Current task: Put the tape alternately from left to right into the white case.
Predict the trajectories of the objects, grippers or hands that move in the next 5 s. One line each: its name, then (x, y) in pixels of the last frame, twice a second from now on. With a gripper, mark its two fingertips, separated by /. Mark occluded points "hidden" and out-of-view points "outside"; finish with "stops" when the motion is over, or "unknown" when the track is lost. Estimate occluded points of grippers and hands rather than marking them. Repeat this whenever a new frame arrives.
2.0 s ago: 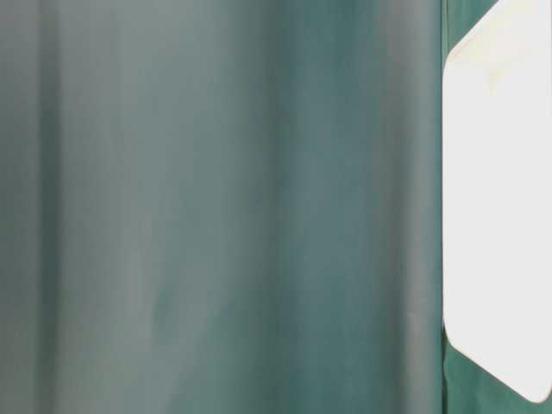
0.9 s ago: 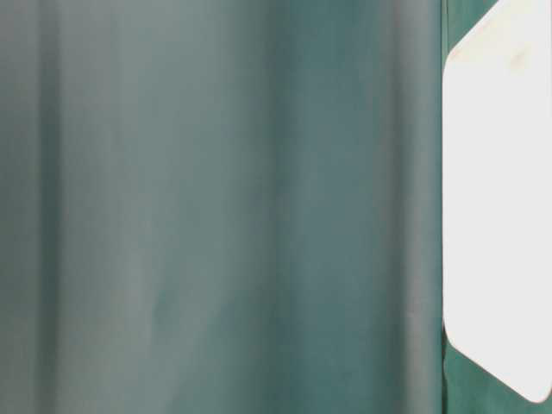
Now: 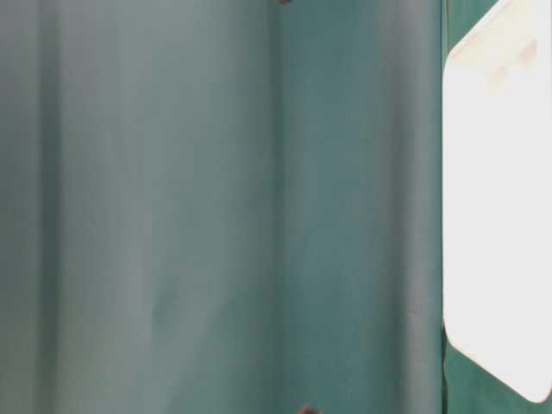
right gripper: (285, 3)/(298, 0) (380, 44)/(404, 10) (395, 54)/(423, 19) (409, 63)/(442, 28) outside outside outside outside outside outside outside
left gripper: (308, 408)/(321, 412) (389, 370)/(405, 401) (390, 368)/(406, 399) (392, 367)/(407, 397) (392, 367)/(409, 398) (392, 367)/(406, 393) (394, 368)/(410, 394) (397, 370)/(413, 397) (400, 372)/(418, 400) (402, 374)/(420, 402) (404, 375)/(422, 403)

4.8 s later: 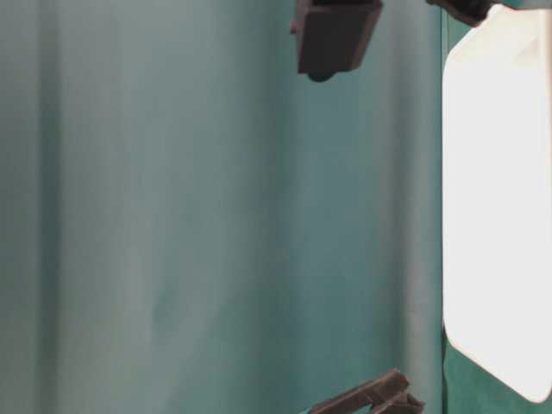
black tape roll: hidden (539, 45) (508, 71) (502, 73) (505, 75) (523, 77) (536, 78) stops
right gripper: outside (545, 19)/(550, 17) (502, 57)/(536, 43) (498, 68)/(528, 58) (495, 75)/(525, 66) (493, 76)/(528, 64) (491, 75)/(527, 62) (487, 69)/(510, 60) (484, 62)/(493, 58) (519, 53)/(523, 50) (545, 48)/(549, 45)
left gripper: (403, 374)/(421, 402) (405, 377)/(424, 405) (407, 379)/(427, 407) (409, 380)/(429, 409) (410, 381)/(430, 410) (410, 381)/(431, 411) (412, 383)/(432, 412) (416, 387)/(438, 412) (421, 392)/(443, 412) (425, 394)/(448, 412) outside

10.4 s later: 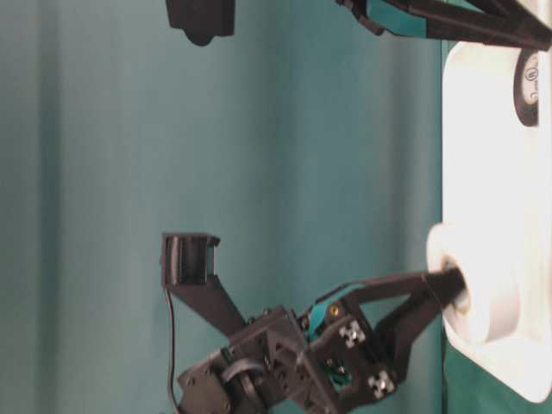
white tape roll: (473, 283) (479, 222) (497, 193) (510, 195) (532, 192) stops
left gripper: (445, 278)/(462, 278) (458, 219)/(474, 218) (483, 188)/(497, 188) (492, 190)/(506, 189) (490, 190)/(511, 187) (442, 209)/(486, 215) (467, 273)/(518, 306) (522, 350)/(550, 396) (549, 383)/(550, 412) stops

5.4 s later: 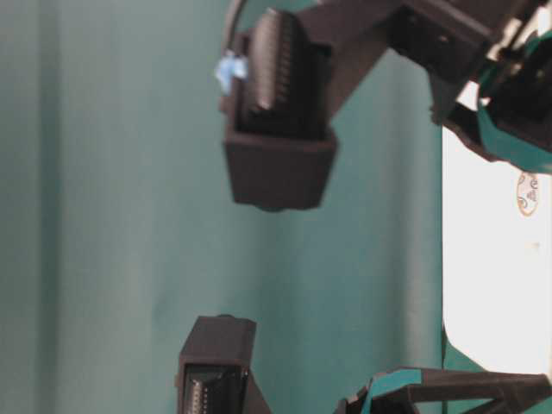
red tape roll: hidden hidden hidden hidden hidden hidden hidden hidden (462, 191) (493, 192) (494, 192)
right gripper: outside outside outside outside outside outside outside outside (438, 189)/(445, 192) (443, 190)/(453, 194) (440, 184)/(457, 185)

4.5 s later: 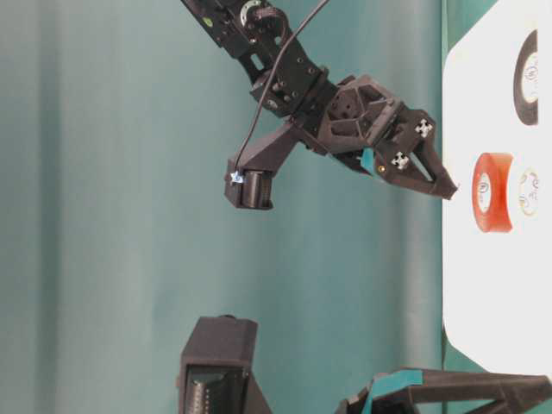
right gripper: (443, 190)/(454, 194) (440, 183)/(458, 184) (440, 173)/(482, 164) (497, 141)/(525, 121) (539, 117)/(550, 90) stops

